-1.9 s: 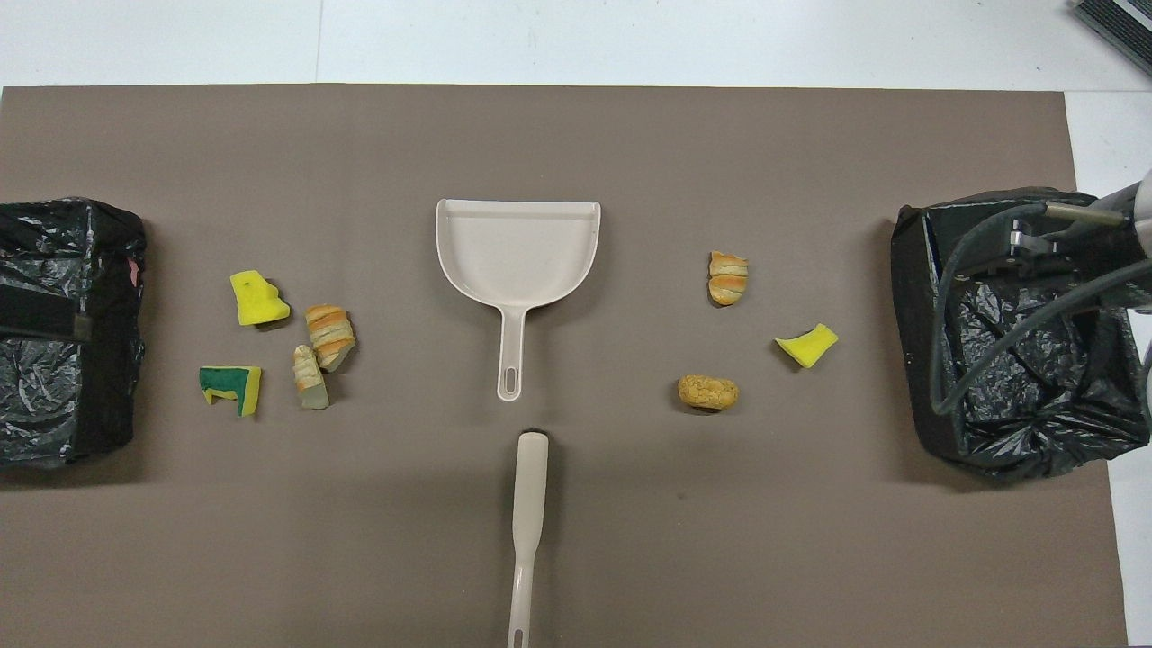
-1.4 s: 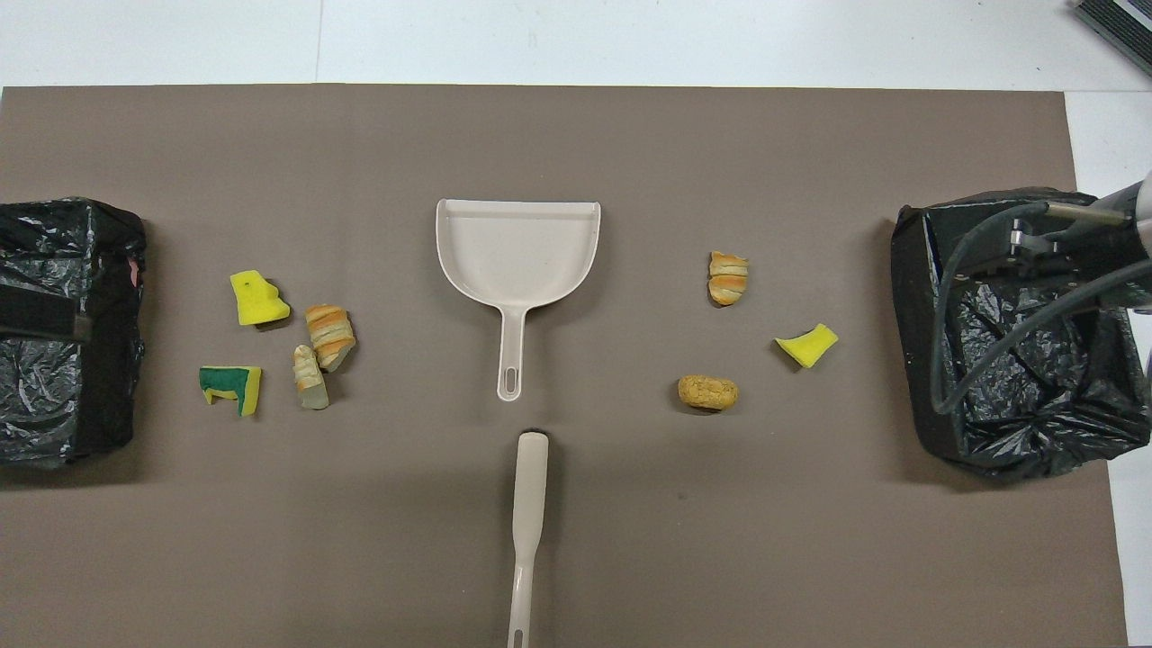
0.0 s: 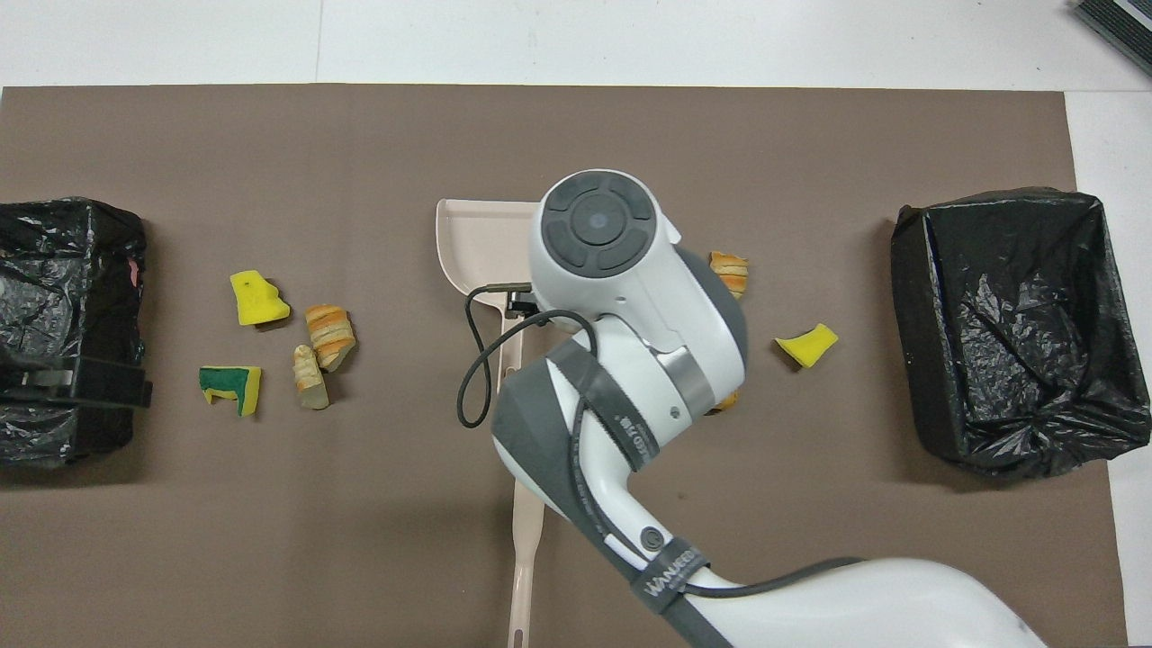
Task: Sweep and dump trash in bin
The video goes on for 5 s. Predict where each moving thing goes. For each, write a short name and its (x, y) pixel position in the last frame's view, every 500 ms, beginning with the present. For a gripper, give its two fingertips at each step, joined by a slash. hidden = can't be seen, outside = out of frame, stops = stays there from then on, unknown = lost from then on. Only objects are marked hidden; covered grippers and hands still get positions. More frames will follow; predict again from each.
beige dustpan: (517, 275) (517, 275) (516, 274) (521, 250) (542, 229) (560, 228) (568, 261) (572, 294) (569, 298) (556, 299) (544, 315)
beige hand brush: (527, 536) (527, 536) (527, 536) (527, 536) (527, 536) (527, 536) (527, 536) (527, 536) (525, 537) (495, 538) (332, 478)
robot's left gripper: (134, 389)/(24, 390) (138, 413)/(28, 413) (139, 413)/(28, 413) (151, 420)/(44, 415) (273, 521)/(179, 497) (450, 561)/(366, 543) (561, 586)/(488, 575) (563, 605)/(494, 595) (541, 600)/(514, 597) (501, 602)/(481, 601) (352, 559)/(328, 561)
robot's right gripper: (615, 314)/(540, 312) (552, 336)/(485, 339) (530, 331)/(497, 333) (538, 313)/(515, 315) (604, 268)/(585, 281) (636, 256)/(625, 276) (643, 257)/(639, 279) (642, 272)/(644, 294) (636, 266)/(639, 289) (623, 267)/(626, 289) (612, 288)/(613, 310)

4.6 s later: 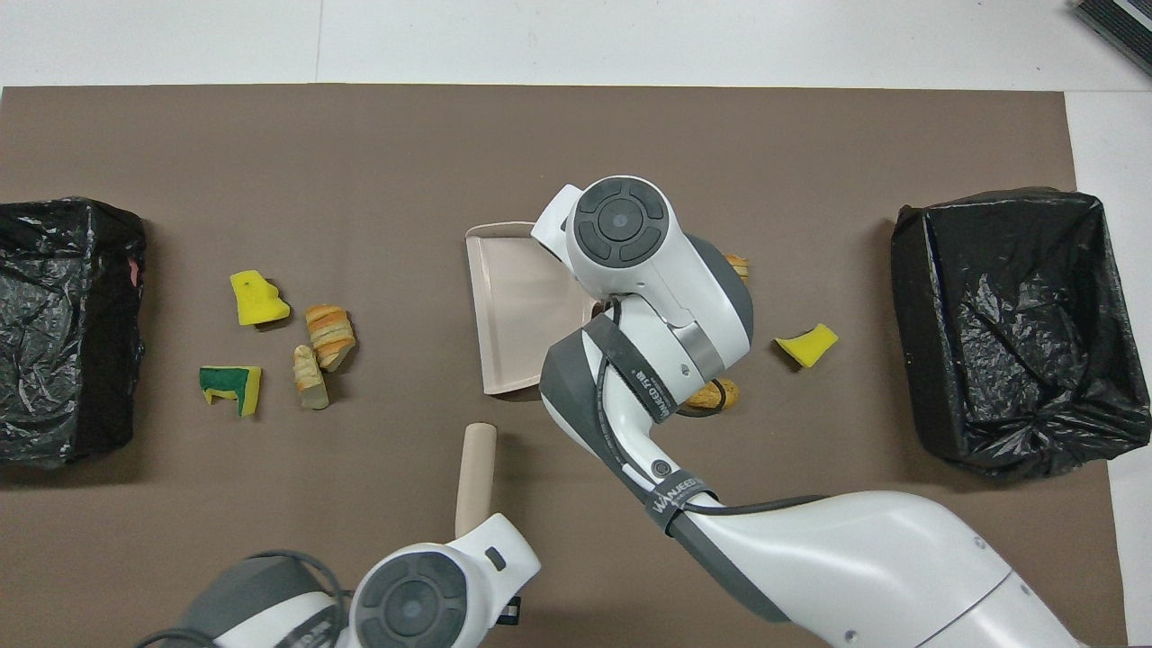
beige dustpan: (549, 306) (542, 318) (536, 322) (527, 326) (517, 329) stops
beige hand brush: (470, 538) (288, 458) (205, 415) (182, 397) (208, 399) (298, 392) (380, 383) (320, 344) (266, 319) (302, 342) (358, 370)
yellow sponge chunk: (259, 299) (259, 299) (259, 299) (259, 299) (259, 299) (305, 281) (335, 279) (340, 279) (340, 279) (355, 284) (402, 302)
green and yellow sponge piece: (230, 387) (230, 387) (230, 387) (237, 387) (250, 387) (339, 386) (414, 378) (431, 372) (434, 369) (434, 369) (444, 375)
large striped croissant piece: (329, 335) (329, 335) (329, 335) (329, 335) (329, 335) (358, 323) (414, 318) (445, 312) (461, 308) (461, 308) (475, 312)
pale bread piece: (310, 376) (310, 376) (310, 376) (310, 376) (310, 376) (373, 362) (450, 360) (479, 363) (490, 365) stops
robot's left gripper: (476, 602)/(455, 600) (300, 527)/(276, 529) (187, 456)/(163, 461) (175, 462)/(152, 469) (204, 454)/(183, 459) (309, 444)/(289, 447) (400, 439)/(381, 440) (358, 407)/(337, 410) (241, 371)/(220, 370) (292, 398)/(273, 396) (384, 440)/(364, 438)
robot's right gripper: (616, 273)/(620, 295) (607, 294)/(608, 317) (601, 303)/(601, 325) (599, 304)/(599, 326) (590, 313)/(589, 335) (581, 310)/(582, 332) stops

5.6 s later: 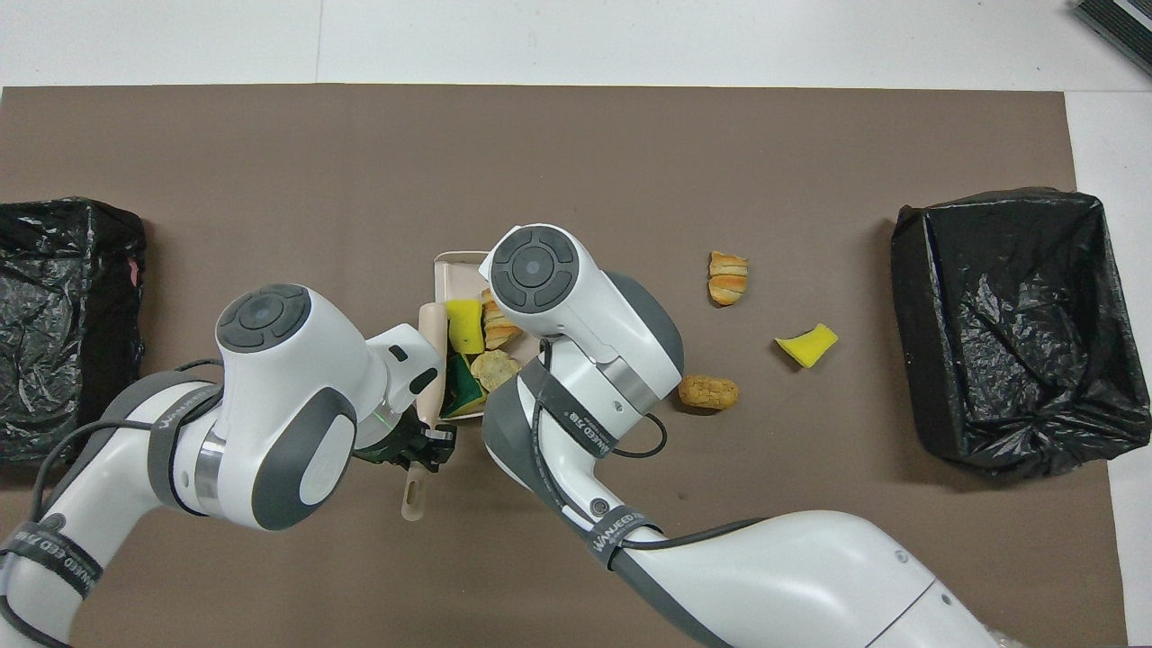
beige dustpan: (509, 333) (509, 335) (511, 333) (524, 324) (546, 308) (610, 289) (771, 286) (959, 305) (1079, 327) (1110, 329) (1087, 314)
beige hand brush: (427, 405) (442, 405) (416, 393) (400, 385) (399, 395) (389, 409) (464, 475) (480, 491) (488, 497) stops
yellow sponge chunk: (464, 326) (480, 326) (472, 320) (465, 269) (488, 255) (551, 235) (700, 232) (899, 251) (1018, 277) (1045, 282) (973, 272)
green and yellow sponge piece: (461, 385) (472, 385) (460, 385) (476, 377) (503, 364) (576, 355) (733, 360) (928, 377) (1044, 397) (1041, 399) (983, 407)
large striped croissant piece: (499, 319) (514, 326) (517, 323) (530, 311) (557, 295) (627, 277) (778, 271) (963, 290) (1086, 313) (1108, 316) (989, 314)
pale bread piece: (497, 369) (505, 369) (504, 369) (516, 361) (544, 350) (622, 337) (780, 338) (971, 357) (1087, 379) (1096, 381) (982, 360)
robot's left gripper: (431, 458)/(412, 458) (451, 459)/(432, 458) (423, 452)/(403, 451) (402, 447)/(381, 446) (398, 456)/(377, 455) (386, 471)/(363, 471) (471, 534)/(449, 534) (494, 549)/(474, 549) (497, 550)/(477, 551) (513, 541)/(454, 545) (459, 444)/(386, 460)
robot's right gripper: (579, 311)/(581, 333) (580, 310)/(582, 332) (584, 304)/(587, 326) (597, 294)/(599, 316) (625, 277)/(628, 299) (705, 255)/(709, 280) (872, 245)/(878, 271) (1084, 260)/(1091, 286) outside outside outside

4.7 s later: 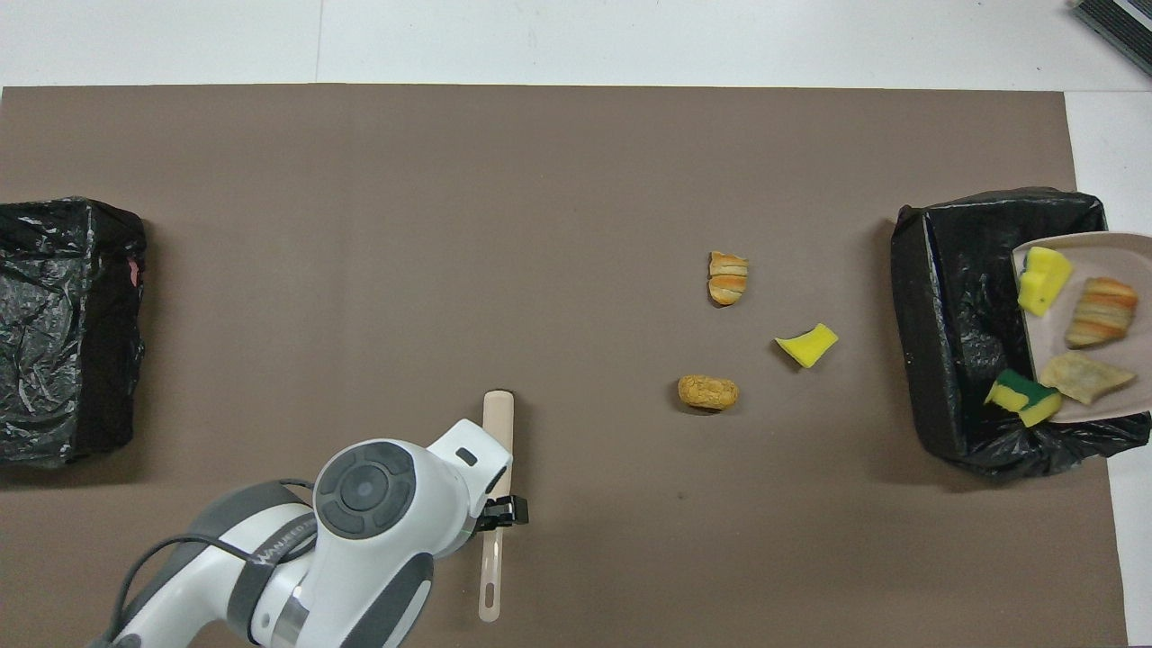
beige dustpan: (1111, 324) (1100, 307) (1128, 287) (1097, 265) (929, 233) (736, 190) (603, 194) (516, 241) (504, 261) stops
yellow sponge chunk: (1044, 279) (983, 276) (997, 281) stops
green and yellow sponge piece: (1022, 396) (984, 407) (986, 407) (986, 407) hidden (986, 407) stops
large striped croissant piece: (1102, 311) (993, 319) (1002, 328) (1003, 329) hidden (1003, 329) stops
pale bread piece: (1085, 376) (973, 354) (959, 346) (959, 346) hidden (959, 346) stops
robot's left gripper: (505, 514)/(435, 523) (412, 413)/(335, 426) (278, 386)/(198, 386) (186, 351)/(92, 351) (183, 318)/(87, 318) stops
robot's right gripper: outside outside outside outside (1051, 221)/(1043, 252) (792, 235)/(772, 257) (620, 266)/(595, 272) (519, 304)/(496, 303) (506, 322)/(484, 320) (515, 310)/(469, 306) (583, 231)/(509, 213)

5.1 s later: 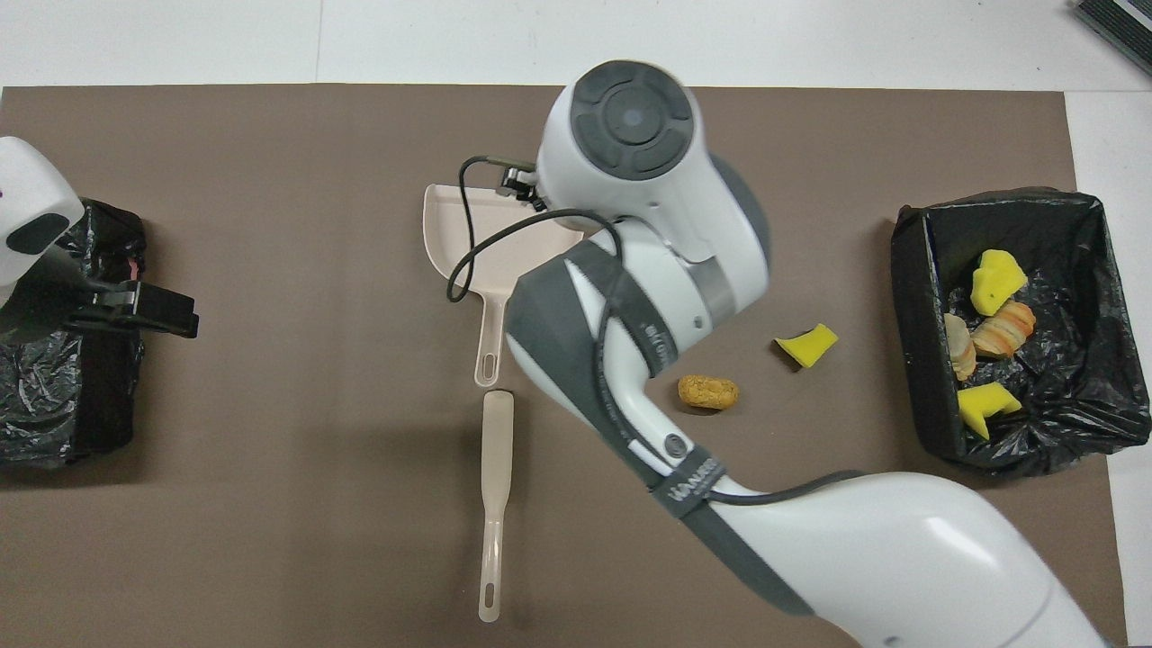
beige dustpan: (502, 265) (502, 265) (502, 265) (502, 265) (502, 265) (502, 265) (502, 265) (494, 256) (478, 240) (406, 238) (363, 285)
beige hand brush: (495, 499) (495, 499) (495, 499) (495, 499) (495, 499) (495, 499) (500, 500) (536, 494) (592, 484) (694, 472) (720, 444)
robot's left gripper: (184, 323)/(88, 322) (215, 306)/(122, 302) (332, 290)/(248, 285) (326, 272)/(242, 270) (418, 254)/(342, 259) (505, 292)/(435, 291) (517, 337)/(450, 334) (509, 350)/(470, 348) (444, 329)/(422, 323) (327, 316)/(309, 299) (206, 332)/(200, 308)
robot's right gripper: (601, 219)/(526, 198) (738, 238)/(656, 211) (640, 427)/(555, 411) (584, 540)/(502, 527) (526, 566)/(455, 554) (521, 554)/(463, 543) (504, 550)/(484, 546) (503, 548)/(484, 544) (586, 537)/(566, 530) (680, 521)/(662, 510) (701, 500)/(686, 487)

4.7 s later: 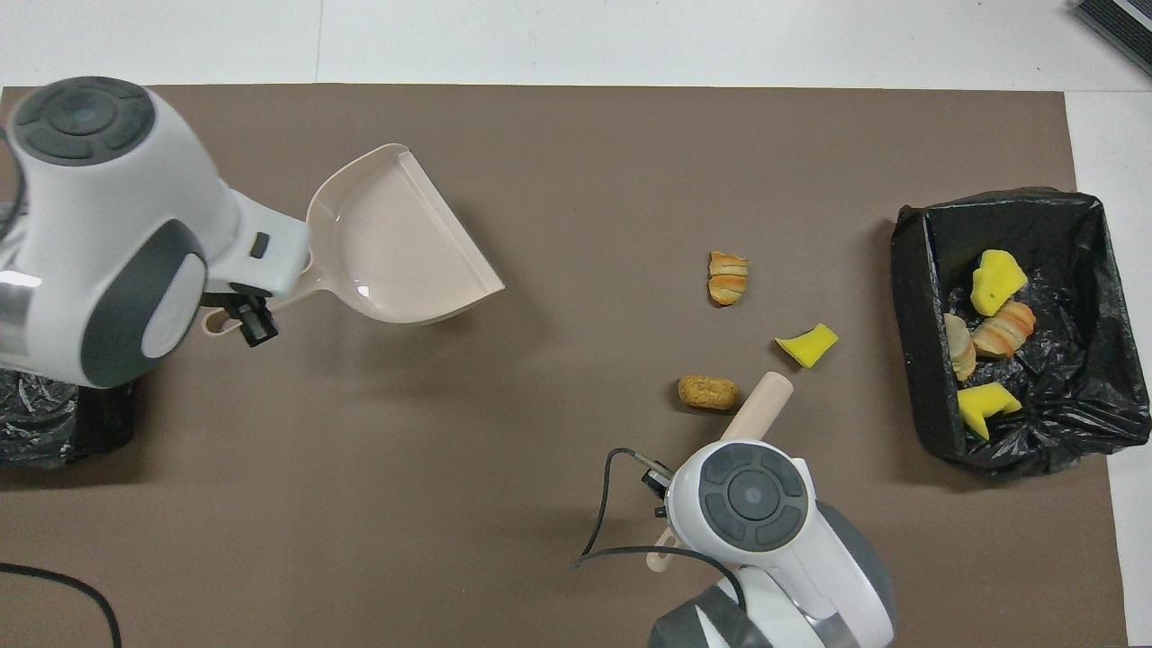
beige dustpan: (378, 250) (353, 307) (408, 356) (430, 379) (430, 377) (432, 369) (433, 357) stops
beige hand brush: (725, 466) (717, 431) (692, 384) (720, 378) (797, 370) (839, 381) (769, 382) (659, 392) (588, 409) (521, 423) (547, 375)
golden brown nugget: (707, 392) (704, 389) (669, 349) (659, 340) (659, 340) (659, 340) (659, 340) (616, 333) (546, 337) (478, 340) (470, 346)
small yellow sponge wedge: (806, 344) (806, 344) (806, 344) (806, 344) (806, 344) (806, 344) (739, 347) (625, 364) (547, 377) (475, 387) (507, 347)
robot's left gripper: (255, 319)/(242, 297) (214, 344)/(209, 320) (278, 383)/(277, 359) (310, 409)/(307, 386) (310, 406)/(306, 384) (311, 399)/(308, 376) stops
robot's right gripper: (700, 516)/(683, 502) (687, 476)/(672, 463) (652, 423)/(637, 410) (693, 416)/(675, 406) (794, 417)/(773, 410) (850, 434)/(829, 429) (782, 432)/(762, 429) (675, 444)/(655, 444) (599, 437)/(580, 439) (538, 475)/(518, 478) (554, 440)/(534, 444)

